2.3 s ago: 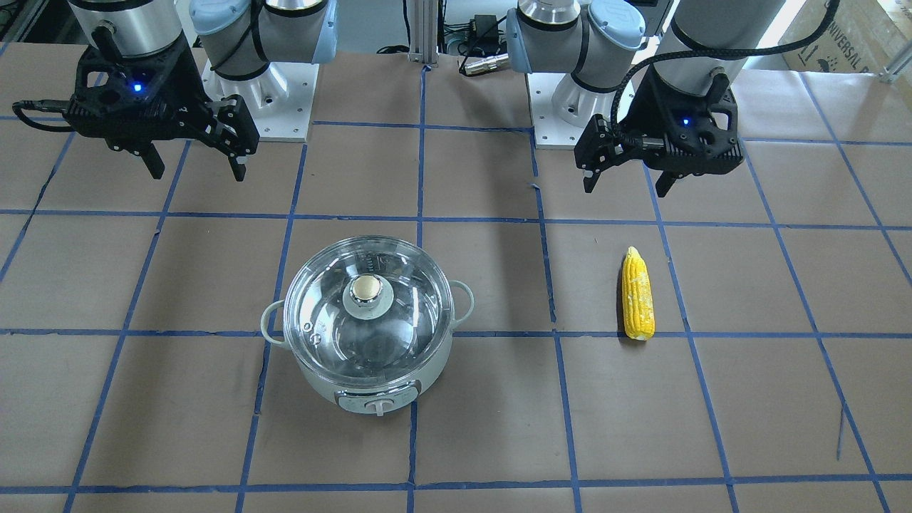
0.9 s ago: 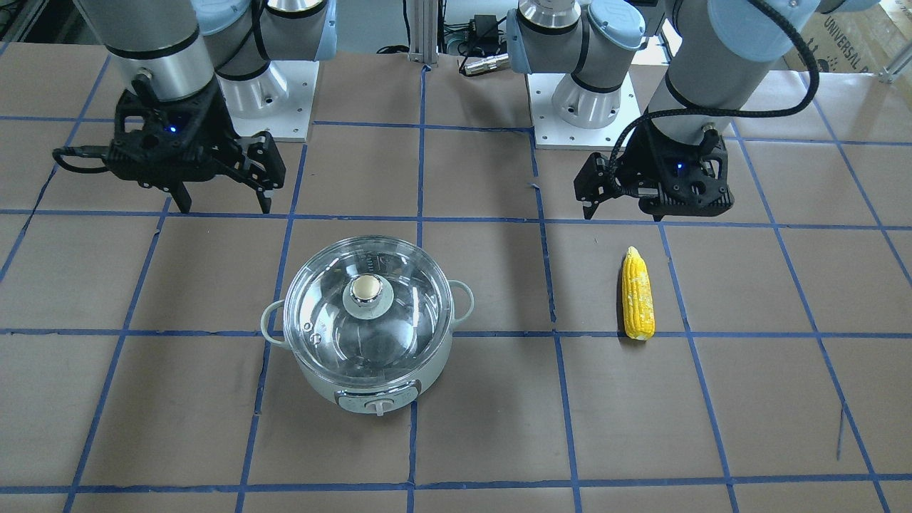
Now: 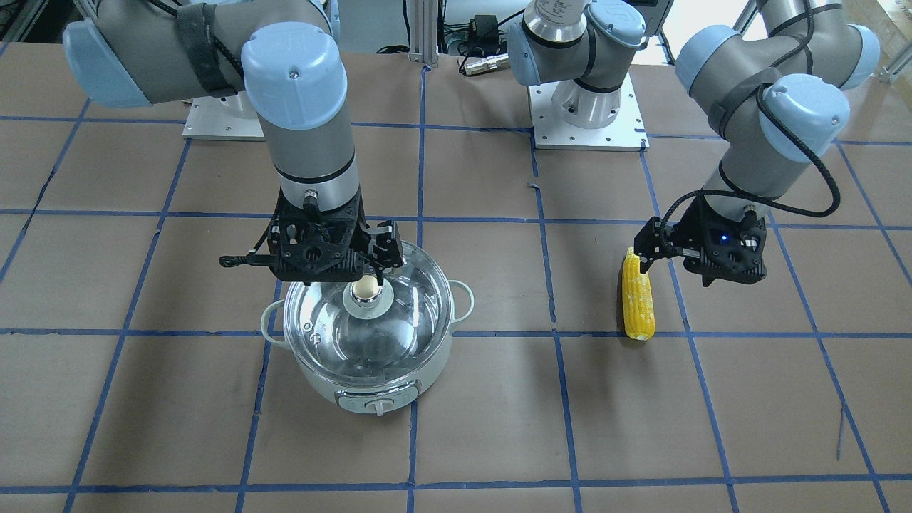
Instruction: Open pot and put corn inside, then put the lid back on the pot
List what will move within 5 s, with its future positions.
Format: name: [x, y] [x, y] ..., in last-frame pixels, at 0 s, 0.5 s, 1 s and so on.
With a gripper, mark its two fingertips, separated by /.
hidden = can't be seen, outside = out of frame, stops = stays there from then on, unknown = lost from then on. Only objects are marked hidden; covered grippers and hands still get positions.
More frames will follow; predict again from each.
glass pot lid: [368, 304] [368, 304] [368, 304] [368, 304] [367, 304] [346, 296] [315, 284] [259, 245] [209, 194] [209, 177] [209, 160]
yellow corn cob: [637, 295] [637, 295] [637, 295] [637, 295] [637, 295] [641, 295] [646, 294] [653, 287] [617, 269] [539, 249] [461, 230]
robot's left gripper: [702, 281]/[645, 270] [697, 294]/[644, 276] [682, 293]/[631, 280] [676, 300]/[628, 288] [674, 309]/[626, 298] [673, 316]/[627, 306] [660, 316]/[640, 312] [667, 311]/[656, 310] [658, 285]/[646, 286] [591, 252]/[577, 254] [485, 248]/[470, 249]
robot's right gripper: [377, 283]/[310, 282] [394, 297]/[332, 297] [393, 299]/[335, 299] [390, 296]/[337, 297] [383, 298]/[344, 298] [380, 297]/[346, 297] [373, 283]/[336, 283] [261, 229]/[218, 229] [225, 158]/[183, 156] [230, 140]/[190, 138] [224, 139]/[183, 136]

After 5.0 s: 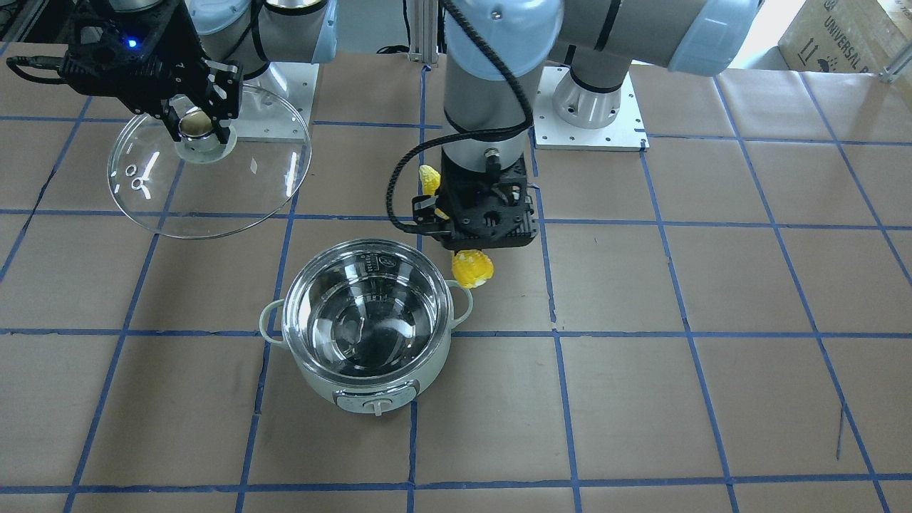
glass pot lid: [209, 158] [202, 177] [198, 186] [197, 187] [197, 188] [198, 189] [214, 209] [293, 263] [317, 279] [341, 294] [361, 306]
yellow corn cob: [455, 228] [406, 271] [380, 299] [372, 314] [364, 329] stops
robot's left gripper: [478, 251]/[463, 252] [410, 293]/[395, 290] [391, 318]/[378, 315] [383, 334]/[369, 330] [407, 333]/[353, 319] [440, 344]/[379, 326] [571, 321]/[503, 300] [639, 218]/[574, 201] [660, 182]/[594, 167] [678, 183]/[609, 166] [667, 190]/[598, 172]
robot's right gripper: [224, 140]/[183, 138] [216, 160]/[175, 157] [210, 167]/[168, 164] [211, 165]/[169, 163] [211, 166]/[169, 163] [211, 166]/[169, 163] [227, 187]/[186, 185] [310, 243]/[272, 241] [355, 278]/[319, 278] [364, 294]/[328, 294] [377, 297]/[342, 298]

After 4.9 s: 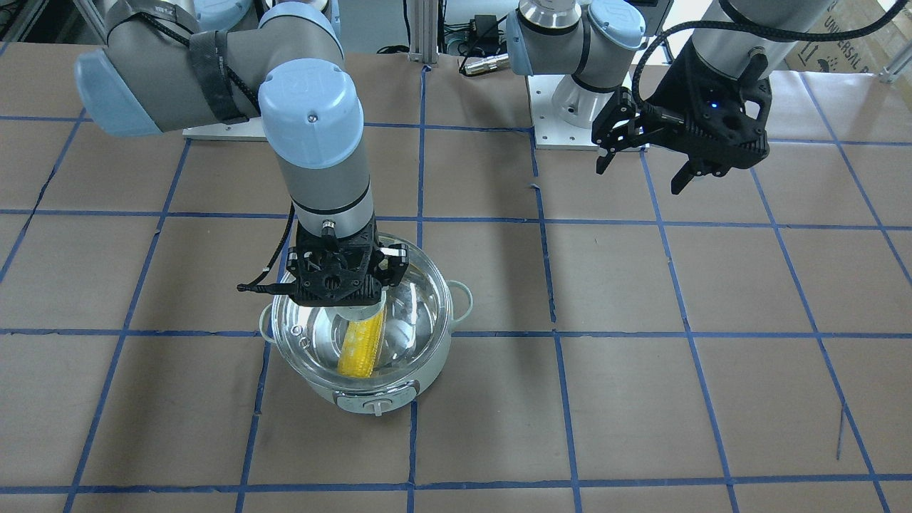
robot's right gripper: [374, 298]/[339, 298] [375, 298]/[340, 298] [377, 296]/[342, 297] [381, 296]/[347, 297] [381, 295]/[347, 296] [381, 295]/[347, 296] [396, 292]/[332, 295] [364, 303]/[295, 305] [286, 289]/[209, 286] [221, 233]/[144, 226] [217, 169]/[145, 163]

